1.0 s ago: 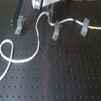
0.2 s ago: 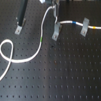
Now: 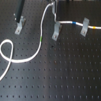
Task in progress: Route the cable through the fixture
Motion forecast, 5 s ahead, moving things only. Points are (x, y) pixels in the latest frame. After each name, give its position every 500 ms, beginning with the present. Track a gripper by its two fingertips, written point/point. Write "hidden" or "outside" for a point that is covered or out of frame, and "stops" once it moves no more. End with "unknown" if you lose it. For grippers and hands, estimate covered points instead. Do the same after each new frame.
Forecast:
white cable with colored bands: (41, 39) (40, 38) (41, 38) (42, 39) (43, 41) (42, 41) (42, 40) (42, 40) (41, 40) (40, 41) (40, 41)
robot gripper: (53, 14)/(56, 13) (53, 11)/(55, 10) (53, 8)/(55, 7) (54, 12)/(56, 11) (55, 15)/(57, 14) (55, 15)/(57, 14) (57, 14)/(59, 13) (57, 15)/(59, 14) (56, 16)/(58, 15) (53, 19)/(54, 18) (53, 22)/(55, 21)

